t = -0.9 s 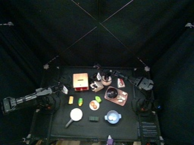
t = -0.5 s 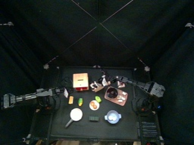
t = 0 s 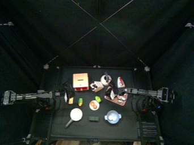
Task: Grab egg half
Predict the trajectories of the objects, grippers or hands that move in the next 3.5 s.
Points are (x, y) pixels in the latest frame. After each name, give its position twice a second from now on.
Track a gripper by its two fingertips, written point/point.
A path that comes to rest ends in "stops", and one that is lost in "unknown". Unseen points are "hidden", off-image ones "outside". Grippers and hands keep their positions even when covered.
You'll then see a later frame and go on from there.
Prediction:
robot's left gripper: (77, 93)/(78, 96) (77, 93)/(77, 97) (78, 94)/(78, 98) (78, 95)/(78, 99) stops
robot's right gripper: (103, 95)/(104, 94) (109, 113)/(109, 112) (110, 112)/(111, 111) (111, 115)/(112, 113) (109, 120)/(113, 116) (110, 121)/(114, 116) (109, 121)/(113, 116) (109, 120)/(113, 115)

